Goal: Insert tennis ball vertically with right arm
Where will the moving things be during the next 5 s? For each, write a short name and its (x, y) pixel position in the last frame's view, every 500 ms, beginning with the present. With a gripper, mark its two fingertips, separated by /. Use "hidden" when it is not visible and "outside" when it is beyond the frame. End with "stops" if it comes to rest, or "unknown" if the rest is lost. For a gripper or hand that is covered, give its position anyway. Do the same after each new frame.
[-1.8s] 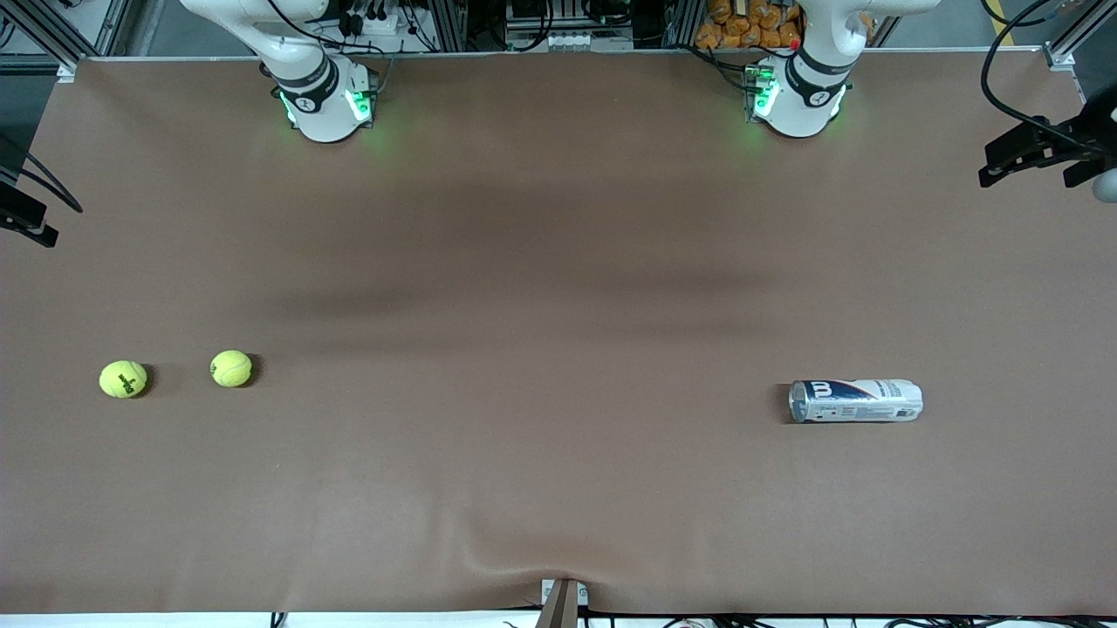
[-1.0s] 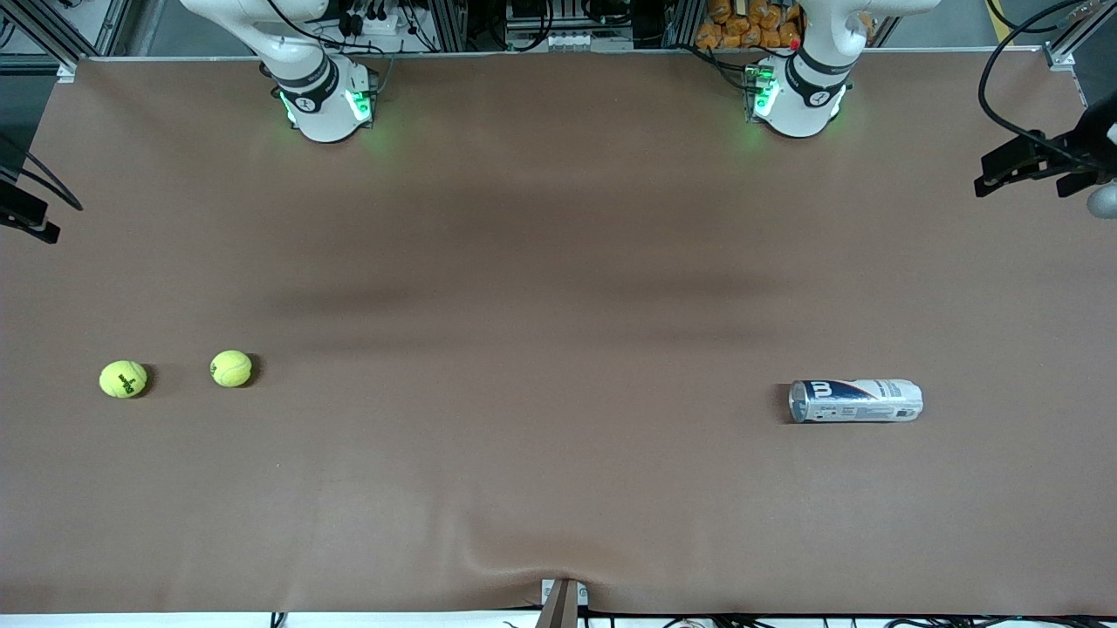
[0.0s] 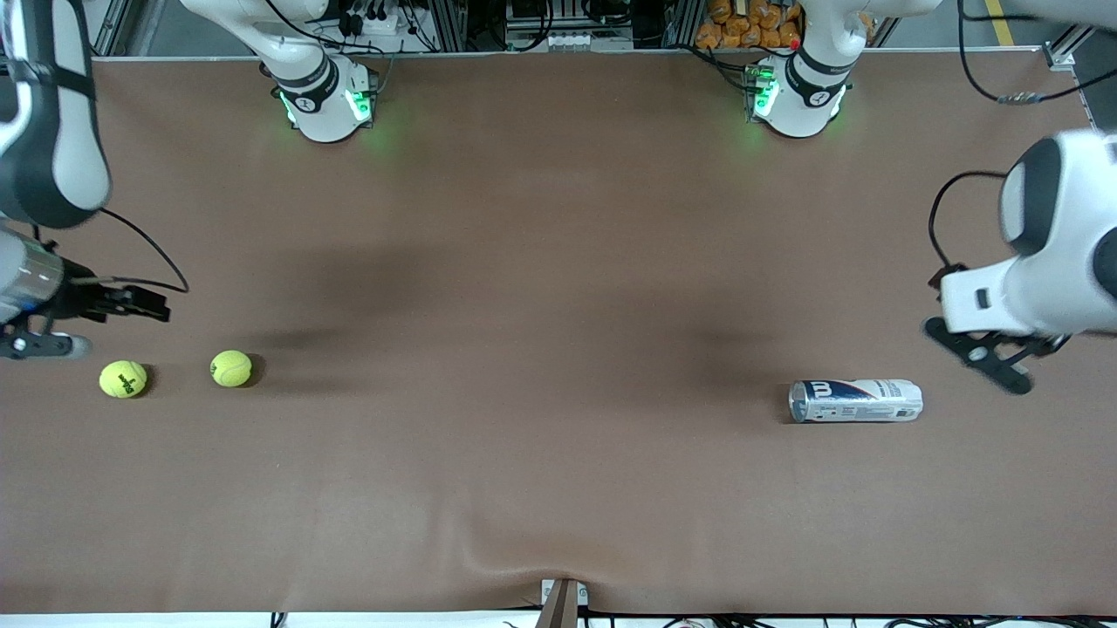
yellow tennis ball: (230, 368) (230, 368) (230, 368) (230, 368) (230, 368) (226, 369) (196, 370) (127, 362) (77, 351) stops
clear tennis ball can: (855, 401) (855, 401) (855, 401) (855, 401) (855, 401) (855, 402) (855, 407) (835, 412) (759, 408) (646, 393) (541, 379)
robot's left gripper: (945, 296)/(1005, 335) (920, 341)/(958, 388) (897, 364)/(923, 411) (877, 376)/(897, 422) (870, 379)/(888, 424) (870, 379)/(888, 425) (874, 388)/(887, 421) (866, 400)/(875, 435) (780, 393)/(790, 429) (668, 382)/(681, 418) (543, 375)/(561, 406)
robot's right gripper: (106, 316)/(164, 315) (174, 351)/(224, 348) (204, 365)/(251, 363) (202, 369)/(249, 366) (209, 371)/(254, 368) (216, 372)/(249, 370) (182, 374)/(217, 371) (110, 364)/(152, 361) (56, 350)/(104, 351) stops

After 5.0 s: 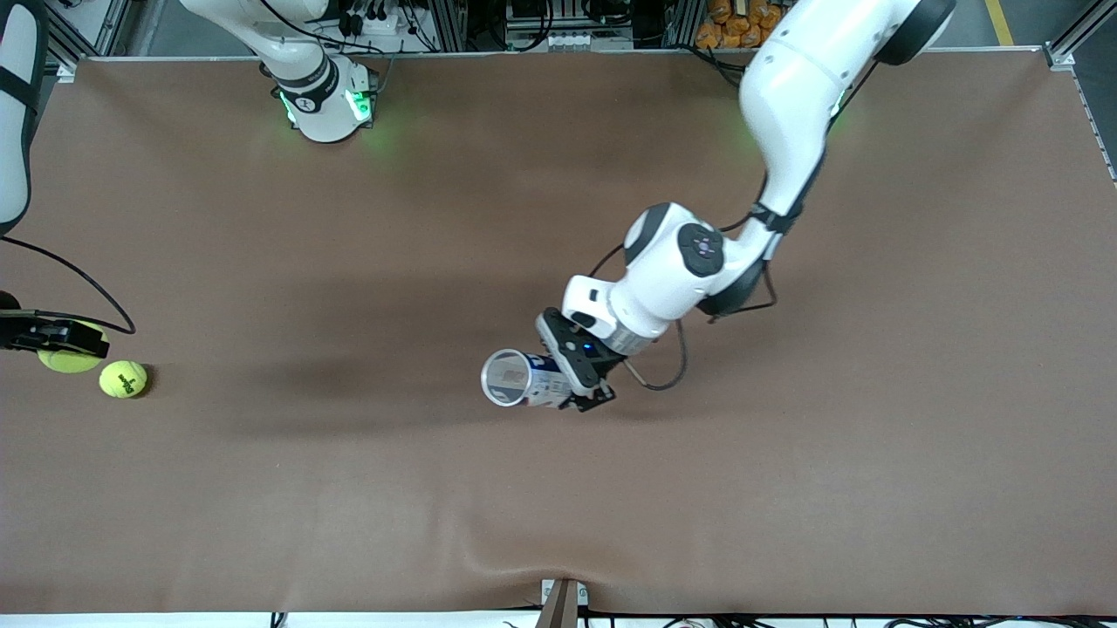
yellow tennis ball: (72, 345) (142, 351) (252, 339) (343, 336) (427, 331) (447, 323) (458, 319) (471, 320) (485, 333) stops
clear tennis ball can: (538, 379) (512, 368) (496, 345) (489, 335) (483, 327) stops
robot's left gripper: (540, 375)/(558, 406) (505, 371)/(528, 395) (489, 347)/(513, 367) (480, 338)/(505, 357) (474, 332)/(498, 351) stops
robot's right gripper: (56, 348)/(103, 351) (118, 348)/(162, 359) (235, 334)/(275, 353) (323, 328)/(357, 352) (413, 322)/(444, 347) (435, 308)/(465, 333) (440, 305)/(470, 329) (447, 300)/(477, 323) (438, 294)/(481, 326) (364, 280)/(414, 310) (178, 279)/(233, 304)

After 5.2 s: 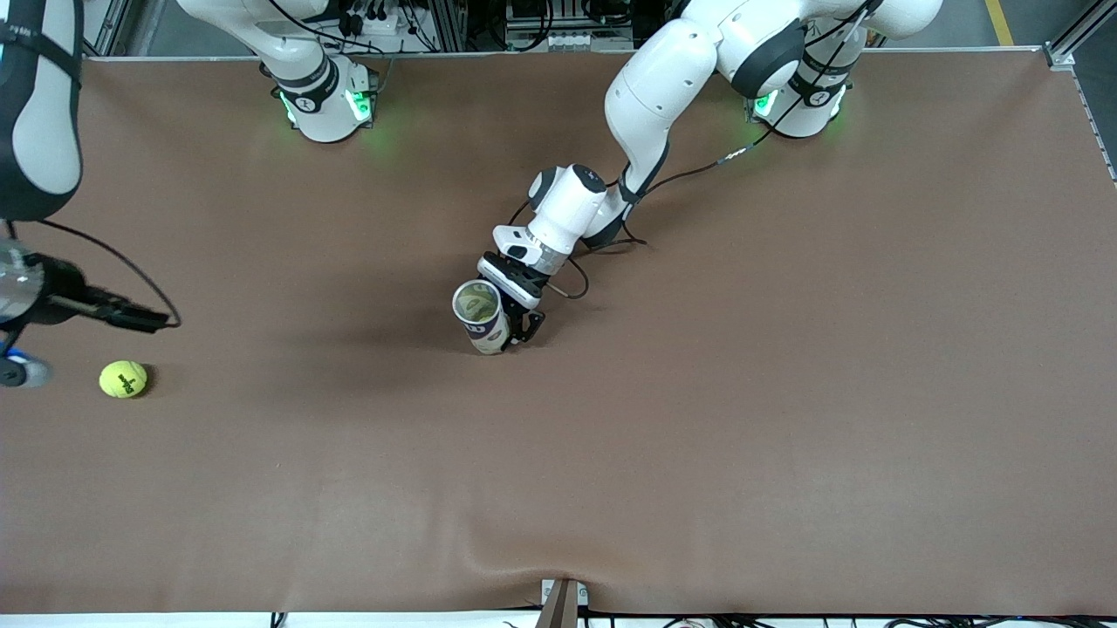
yellow tennis ball with black logo: (122, 379) (122, 379) (122, 379) (122, 379) (123, 379) (124, 379) (119, 386) (116, 375) (181, 350) (297, 318) (408, 290)
robot's right gripper: (106, 296)/(165, 319) (49, 338)/(109, 353) (54, 366)/(112, 377) (66, 370)/(121, 369) (89, 381)/(141, 375) (97, 381)/(145, 376) (104, 391)/(140, 387) (92, 381)/(134, 380) (164, 345)/(202, 352) (288, 312)/(326, 328) (397, 280)/(433, 299)

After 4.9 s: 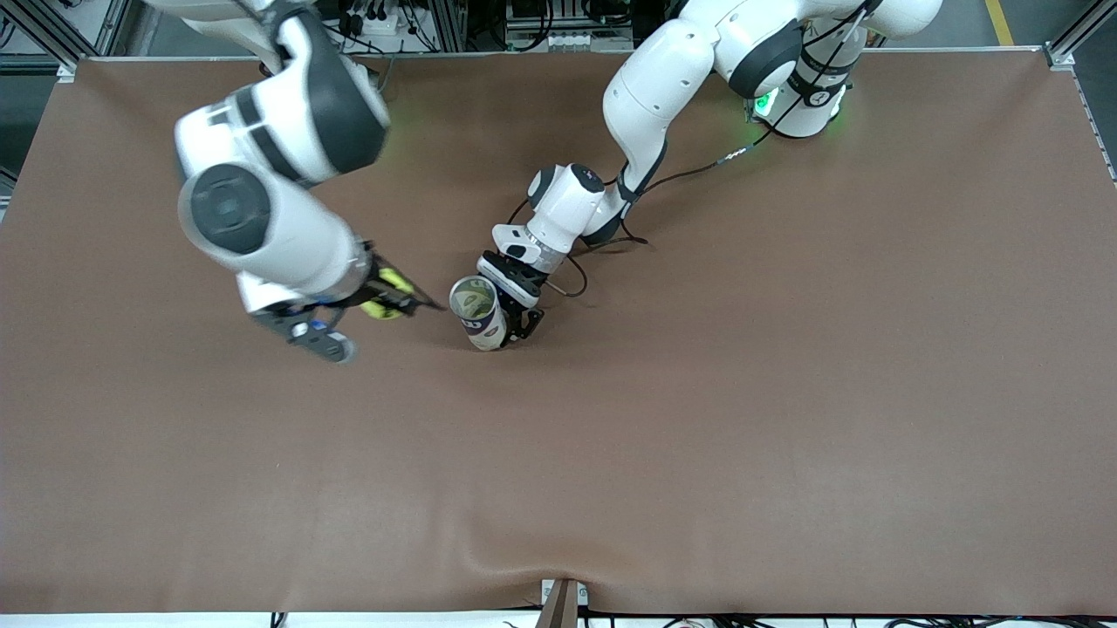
yellow tennis ball with black logo: (386, 293) (457, 288) (473, 300) (478, 310) stops
robot's left gripper: (470, 321)/(500, 345) (470, 321)/(500, 345) (470, 320)/(500, 345) (470, 320)/(500, 345) (471, 322)/(498, 344) (472, 318)/(507, 344) (481, 311)/(516, 338) (488, 292)/(521, 321) (524, 281)/(558, 313) (645, 309)/(684, 343) (857, 330)/(913, 358)
robot's right gripper: (372, 285)/(409, 304) (445, 274)/(480, 292) (459, 278)/(493, 295) (447, 278)/(493, 302) (434, 278)/(483, 303) (315, 248)/(372, 276) (142, 234)/(199, 262) (68, 241)/(127, 264) (73, 248)/(136, 263) (62, 241)/(128, 251) (37, 217)/(109, 213)

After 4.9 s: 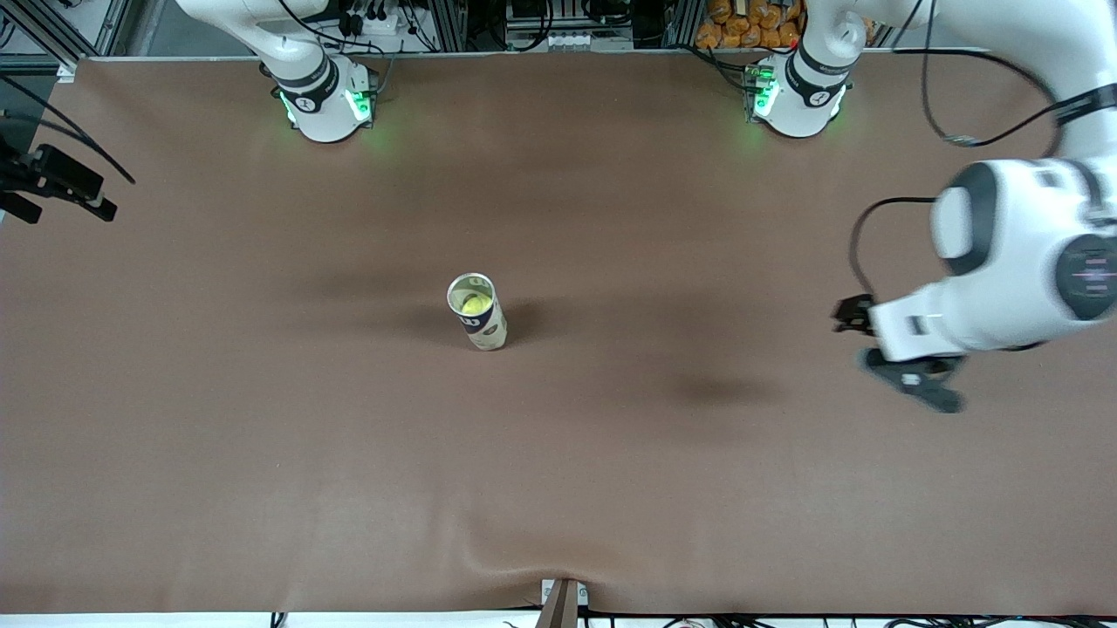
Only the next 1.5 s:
robot's left gripper: (840, 330)/(895, 359) (961, 310)/(1026, 323) (996, 261)/(1068, 267) (970, 234)/(1045, 232)
robot's right gripper: (42, 218)/(112, 215) (14, 226)/(96, 213) (8, 211)/(89, 208) outside/(76, 209)

